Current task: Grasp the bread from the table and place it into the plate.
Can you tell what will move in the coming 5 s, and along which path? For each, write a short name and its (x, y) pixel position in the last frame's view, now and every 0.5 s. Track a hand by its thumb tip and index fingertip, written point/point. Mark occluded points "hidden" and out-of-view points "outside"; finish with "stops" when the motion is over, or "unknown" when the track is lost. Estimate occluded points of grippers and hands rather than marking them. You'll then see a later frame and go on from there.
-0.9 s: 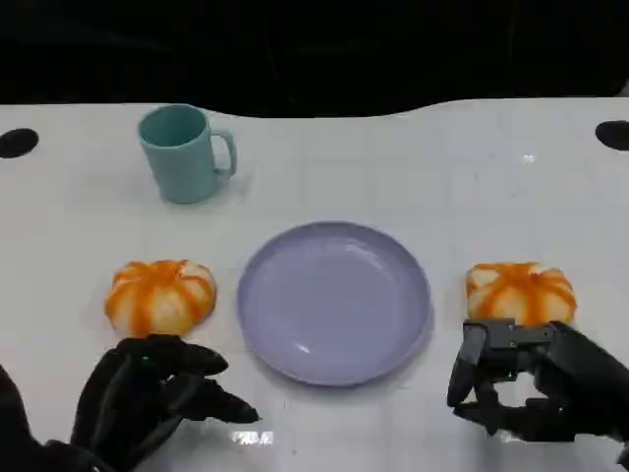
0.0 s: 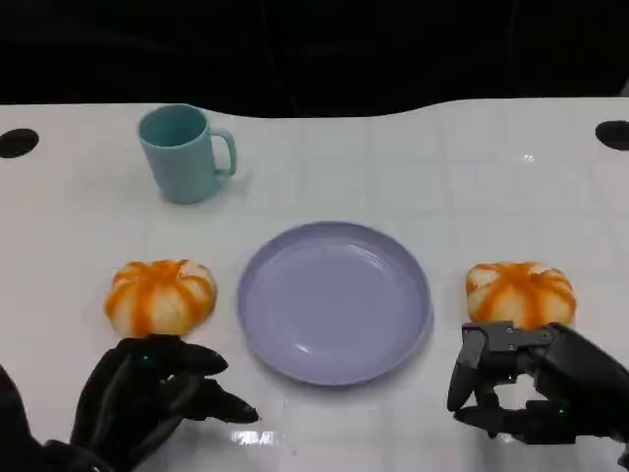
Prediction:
orange striped bread bun: (521, 304) (521, 304) (521, 304) (521, 304) (521, 304) (521, 304) (521, 304) (521, 304) (517, 295) (523, 284) (532, 277)
right robot hand: (454, 415)/(450, 409) (464, 397)/(447, 363) (473, 379)/(444, 317) (486, 361)/(447, 269) (519, 360)/(465, 248) (532, 365)/(464, 260) (532, 352)/(461, 259) (529, 355)/(460, 268) (509, 337)/(454, 274) (492, 311)/(458, 285) (495, 297)/(483, 293)

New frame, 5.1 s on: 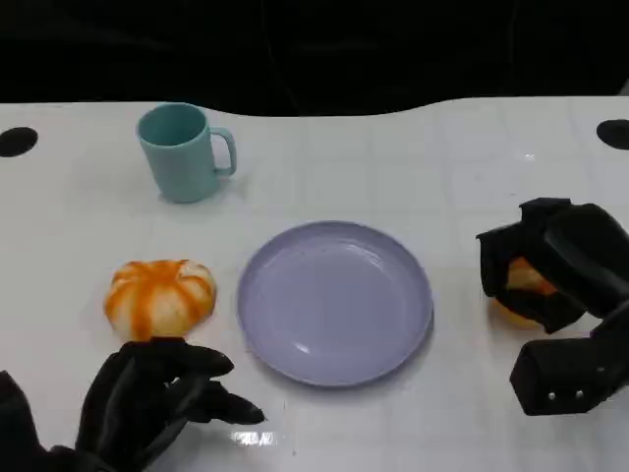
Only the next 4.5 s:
orange striped bread bun: (534, 276) (504, 247) (425, 249) (365, 271) (339, 288) (299, 305) stops
right robot hand: (496, 295)/(488, 294) (473, 268)/(469, 269) (403, 273)/(399, 276) (350, 294)/(339, 291) (334, 316)/(292, 273) (333, 320)/(283, 228) (389, 339)/(345, 270) (444, 359)/(408, 313) (483, 383)/(460, 360) (494, 407)/(488, 403)

